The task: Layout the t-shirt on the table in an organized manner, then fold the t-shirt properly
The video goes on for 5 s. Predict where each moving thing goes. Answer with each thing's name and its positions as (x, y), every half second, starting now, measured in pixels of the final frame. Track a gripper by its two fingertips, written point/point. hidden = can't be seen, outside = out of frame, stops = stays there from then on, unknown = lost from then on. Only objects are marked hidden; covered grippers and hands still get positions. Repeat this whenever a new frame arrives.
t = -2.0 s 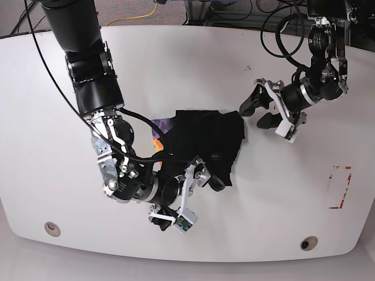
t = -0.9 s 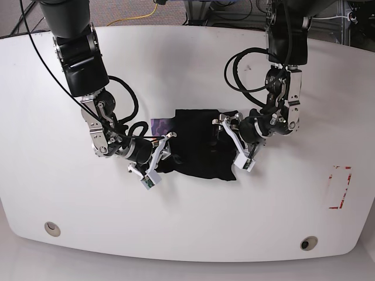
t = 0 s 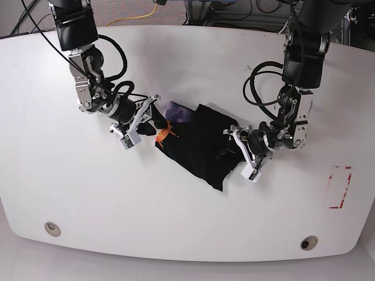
black printed t-shirt: (204, 143) (204, 143) (204, 143) (206, 143) (204, 138) (203, 133) (202, 131) (202, 131) (208, 128) (213, 124) (216, 123)
robot's left gripper: (234, 160)/(220, 154) (235, 183)/(219, 171) (270, 159)/(254, 155) (250, 158)/(245, 157) (232, 160)/(228, 160) (227, 160)/(223, 159) (227, 159)/(223, 157) (224, 126)/(220, 125) (240, 130)/(236, 129) (259, 135)/(255, 133) (234, 160)/(230, 158)
robot's right gripper: (166, 130)/(156, 135) (168, 153)/(157, 161) (193, 157)/(185, 164) (192, 150)/(187, 155) (181, 133)/(177, 137) (178, 118)/(174, 122) (162, 152)/(158, 156) (164, 144)/(160, 147) (173, 117)/(169, 120) (181, 109)/(177, 112) (142, 127)/(136, 130)

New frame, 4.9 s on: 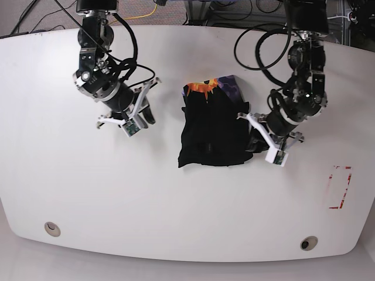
black printed t-shirt: (216, 123) (216, 123) (214, 122) (233, 123) (282, 115) (292, 114) (298, 113) (317, 114) (329, 114) (338, 110) (354, 104)
robot's left gripper: (251, 156)/(247, 154) (188, 164)/(184, 162) (183, 146)/(178, 144) (208, 146)/(203, 145) (259, 142)/(255, 141) (248, 137)/(243, 137) (254, 117)/(249, 117) (292, 102)/(287, 102) (299, 108)/(294, 107) (295, 146)/(291, 145) (315, 145)/(310, 144)
robot's right gripper: (153, 124)/(148, 128) (128, 127)/(123, 131) (116, 130)/(111, 133) (116, 130)/(111, 133) (117, 127)/(111, 129) (117, 127)/(112, 130) (118, 126)/(113, 129) (118, 127)/(113, 130) (118, 124)/(113, 128) (119, 123)/(114, 126) (116, 122)/(111, 124)

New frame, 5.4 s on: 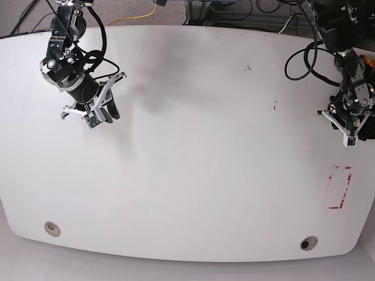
robot's left gripper: (338, 130)/(334, 130) (344, 127)/(341, 127) (321, 127)/(317, 126) (339, 100)/(335, 97) (346, 102)/(342, 100) (351, 107)/(348, 105) (335, 128)/(331, 126) (303, 156)/(298, 155) (278, 125)/(273, 123) (275, 71)/(270, 69) (276, 22)/(271, 20)
robot's right gripper: (117, 120)/(112, 123) (122, 115)/(117, 117) (125, 111)/(119, 114) (126, 111)/(120, 114) (125, 111)/(120, 114) (125, 108)/(120, 111) (124, 121)/(119, 124) (127, 139)/(121, 142) (126, 114)/(120, 116) (123, 69)/(118, 71) (112, 32)/(106, 34)

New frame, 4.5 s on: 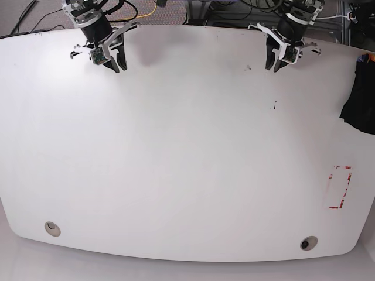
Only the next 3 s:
robot's left gripper: (275, 71)/(270, 69) (276, 22)/(271, 20) outside outside outside (261, 2)/(258, 1) (262, 8)/(258, 7)
robot's right gripper: (123, 69)/(118, 71) (112, 32)/(106, 34) outside outside outside outside (141, 2)/(137, 2)

